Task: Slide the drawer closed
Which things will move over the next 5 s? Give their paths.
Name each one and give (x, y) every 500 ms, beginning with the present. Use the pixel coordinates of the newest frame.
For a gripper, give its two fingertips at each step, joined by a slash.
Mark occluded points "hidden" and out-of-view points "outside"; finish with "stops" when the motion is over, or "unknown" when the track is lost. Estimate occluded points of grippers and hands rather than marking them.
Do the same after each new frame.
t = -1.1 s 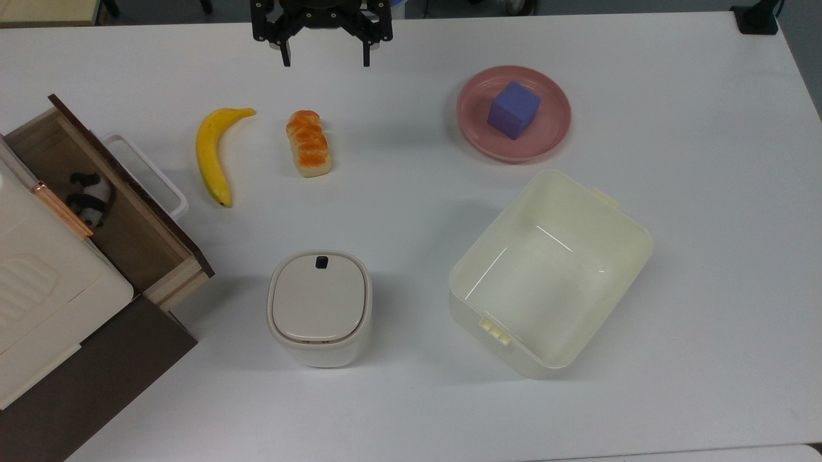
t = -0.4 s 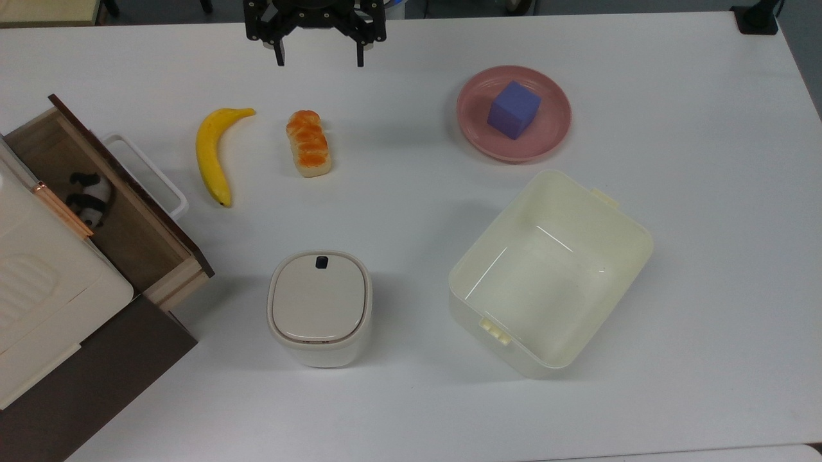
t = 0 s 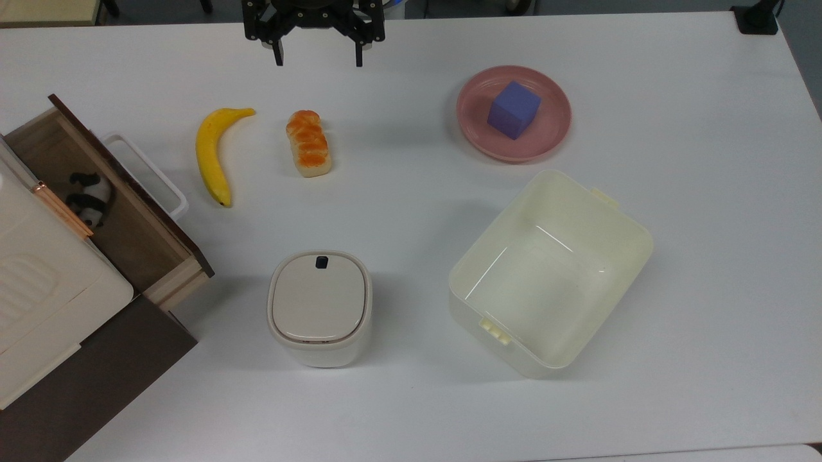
wooden drawer with white handle: (98, 212) (98, 212) (98, 212) (98, 212) (98, 212) (95, 213) (79, 223) (46, 248) stops
gripper: (284, 60)/(356, 61) (304, 67)/(340, 67) (328, 69)/(329, 69) (275, 68)/(276, 68) (217, 107)/(218, 107) (167, 144)/(168, 144) (129, 162)/(130, 162) (91, 184)/(92, 184) (92, 186)/(93, 186) (181, 200)/(181, 201) (299, 128)/(305, 129)

